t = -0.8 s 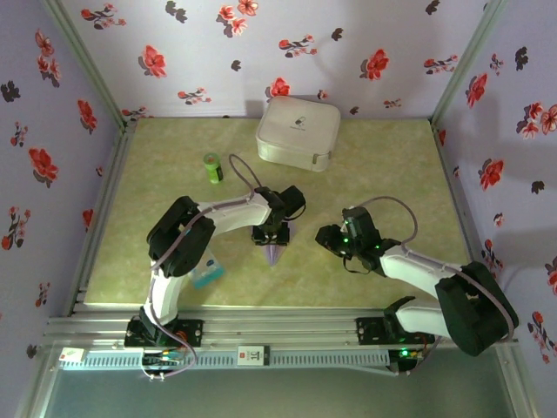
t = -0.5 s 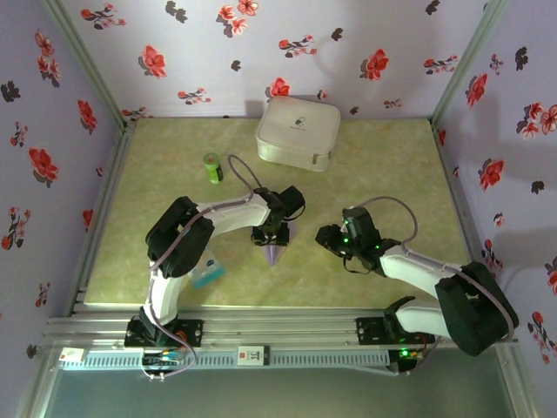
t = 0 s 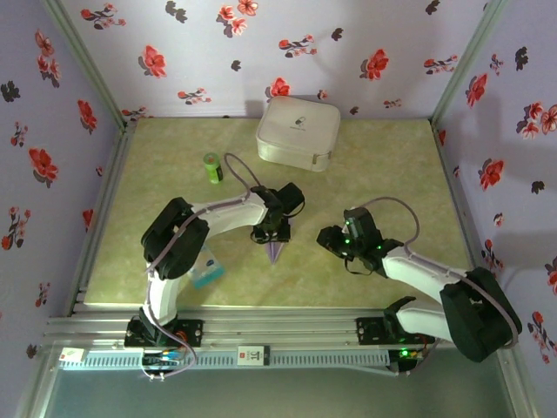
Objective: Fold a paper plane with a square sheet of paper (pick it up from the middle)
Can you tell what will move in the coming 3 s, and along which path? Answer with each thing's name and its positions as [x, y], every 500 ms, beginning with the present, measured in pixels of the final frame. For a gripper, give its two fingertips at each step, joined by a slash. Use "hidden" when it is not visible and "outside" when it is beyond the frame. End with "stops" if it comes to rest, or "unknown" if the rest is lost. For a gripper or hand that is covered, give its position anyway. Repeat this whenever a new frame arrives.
robot's left gripper: [268, 239]/[280, 238] [263, 224]/[276, 223] [186, 202]/[212, 198] [132, 221]/[163, 208] [144, 207]/[174, 200] [146, 200]/[176, 195] [146, 199]/[176, 193]
robot's right gripper: [320, 237]/[326, 241] [329, 228]/[337, 232] [381, 198]/[410, 208] [378, 198]/[406, 204] [379, 190]/[408, 197] stops

